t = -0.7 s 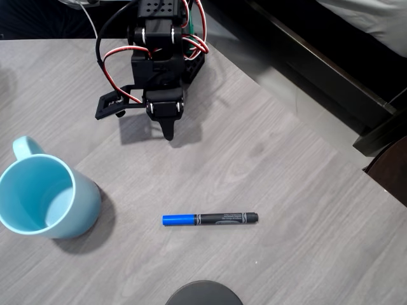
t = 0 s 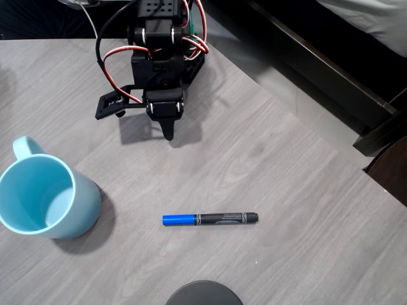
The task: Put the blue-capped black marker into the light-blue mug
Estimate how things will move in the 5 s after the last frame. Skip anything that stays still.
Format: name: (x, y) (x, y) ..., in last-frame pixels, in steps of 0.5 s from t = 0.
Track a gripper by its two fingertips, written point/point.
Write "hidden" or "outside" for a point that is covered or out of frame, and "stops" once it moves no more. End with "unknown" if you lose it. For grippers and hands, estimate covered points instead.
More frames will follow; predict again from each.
blue-capped black marker: (211, 219) (211, 219) (211, 219) (211, 219) (210, 219) (210, 220) (206, 224) (167, 225) (81, 219) (17, 218) (50, 219)
gripper: (170, 138)/(170, 138) (174, 146)/(174, 146) (201, 173)/(201, 173) (215, 213)/(215, 215) (216, 209)/(216, 223) (215, 213)/(215, 225) (212, 219)/(212, 225) (189, 229)/(188, 235) (78, 217)/(69, 219) (10, 218)/outside (51, 224)/(40, 223)

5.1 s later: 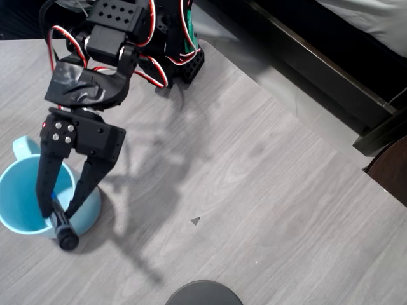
blue-capped black marker: (60, 219) (54, 205) (45, 203) (41, 206) stops
gripper: (61, 222)/(50, 221) (54, 204)/(44, 202) (53, 204)/(24, 198) (146, 197)/(145, 197) (169, 173)/(169, 173) (165, 164)/(165, 164) (168, 150)/(168, 150) (169, 139)/(169, 139) (169, 139)/(169, 139) (175, 138)/(175, 138) (175, 138)/(175, 138)

